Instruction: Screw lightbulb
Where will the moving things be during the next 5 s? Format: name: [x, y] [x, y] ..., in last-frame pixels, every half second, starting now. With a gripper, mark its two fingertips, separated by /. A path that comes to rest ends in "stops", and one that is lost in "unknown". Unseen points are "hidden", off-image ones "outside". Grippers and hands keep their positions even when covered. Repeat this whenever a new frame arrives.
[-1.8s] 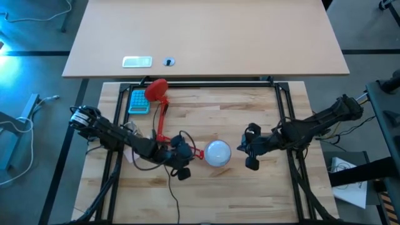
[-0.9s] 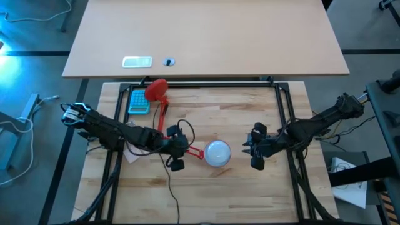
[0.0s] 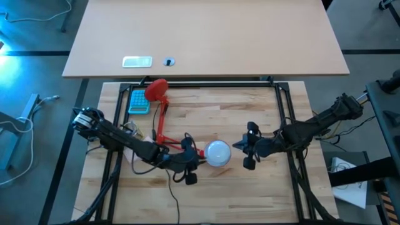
white light bulb: [217, 153] [214, 156] [207, 156] [207, 156] [218, 151] [221, 150] [220, 150] [219, 152] stops
robot's left gripper: [206, 158]/[206, 161] [202, 157]/[202, 159] [193, 154]/[194, 156] [188, 155]/[189, 157] [206, 158]/[206, 160] [211, 159]/[211, 161] [211, 152]/[212, 154] [207, 147]/[208, 149] [212, 156]/[212, 158] [208, 150]/[209, 152] [198, 153]/[199, 155]
robot's right gripper: [233, 146]/[233, 146] [225, 155]/[225, 155] [225, 153]/[225, 153] [224, 152]/[224, 152] [235, 147]/[235, 147] [232, 141]/[232, 140] [231, 144]/[231, 144] [232, 152]/[232, 151] [229, 142]/[229, 142] [229, 153]/[229, 153] [235, 140]/[235, 140]

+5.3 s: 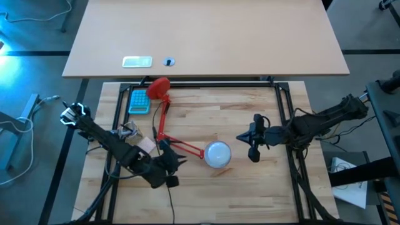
robot's left gripper: [187, 157]/[187, 159] [185, 146]/[186, 150] [188, 116]/[190, 123] [183, 108]/[186, 116] [191, 125]/[191, 133] [201, 137]/[202, 145] [198, 142]/[198, 148] [200, 144]/[200, 149] [198, 148]/[198, 150] [206, 149]/[206, 149] [209, 146]/[209, 146]
robot's right gripper: [237, 138]/[237, 138] [237, 123]/[238, 120] [232, 109]/[235, 100] [230, 113]/[233, 105] [238, 140]/[240, 132] [241, 153]/[241, 145] [236, 156]/[236, 156] [237, 166]/[237, 166] [234, 166]/[234, 166] [231, 165]/[231, 165] [230, 163]/[230, 163]

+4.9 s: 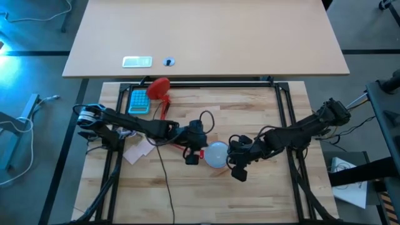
robot's left gripper: [207, 145]/[207, 145] [210, 147]/[210, 147] [206, 153]/[206, 153] [208, 147]/[208, 147] [206, 154]/[206, 154] [205, 147]/[205, 148] [208, 149]/[208, 149] [208, 152]/[208, 152] [203, 155]/[203, 155] [212, 147]/[212, 147] [211, 155]/[211, 155]
robot's right gripper: [230, 163]/[230, 163] [229, 160]/[229, 160] [231, 150]/[231, 150] [229, 160]/[229, 160] [230, 153]/[230, 153] [232, 157]/[232, 157] [229, 158]/[229, 158] [228, 156]/[228, 156] [232, 153]/[232, 153] [232, 160]/[232, 160] [232, 156]/[232, 156]

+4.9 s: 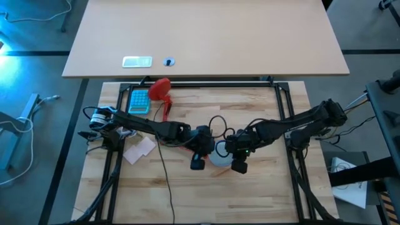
robot's left gripper: [212, 154]/[212, 154] [210, 153]/[210, 153] [212, 147]/[212, 147] [210, 153]/[210, 153] [212, 148]/[212, 148] [212, 156]/[212, 156] [213, 145]/[213, 145] [213, 149]/[213, 149] [211, 153]/[211, 153] [208, 154]/[208, 154] [216, 146]/[216, 146]
robot's right gripper: [232, 157]/[232, 157] [235, 152]/[235, 152] [232, 157]/[232, 157] [236, 154]/[236, 154] [233, 160]/[233, 160] [239, 150]/[239, 150] [235, 159]/[235, 159] [235, 168]/[235, 168] [233, 161]/[233, 161] [238, 162]/[238, 162] [236, 160]/[236, 160]

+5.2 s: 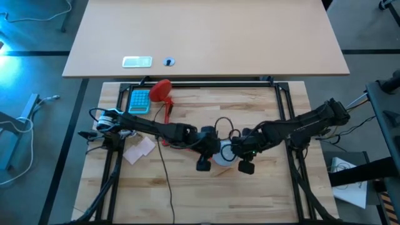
robot's left gripper: [216, 153]/[216, 153] [215, 146]/[215, 146] [214, 157]/[214, 157] [214, 150]/[214, 150] [215, 159]/[215, 159] [214, 146]/[214, 146] [217, 154]/[217, 154] [214, 146]/[214, 146] [215, 153]/[215, 153] [208, 150]/[208, 150] [214, 142]/[214, 142]

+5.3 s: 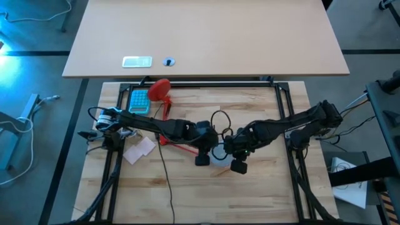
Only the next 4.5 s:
robot's left gripper: [213, 148]/[213, 148] [210, 146]/[210, 146] [210, 147]/[210, 147] [208, 155]/[208, 155] [211, 149]/[211, 149] [210, 160]/[210, 160] [206, 149]/[206, 149] [206, 161]/[206, 161] [204, 153]/[204, 153] [207, 153]/[207, 153]
robot's right gripper: [233, 156]/[233, 156] [234, 152]/[234, 152] [233, 159]/[233, 159] [232, 149]/[232, 149] [231, 162]/[231, 162] [233, 154]/[233, 154] [231, 161]/[231, 161] [229, 156]/[229, 156] [230, 164]/[230, 164] [230, 158]/[230, 158]

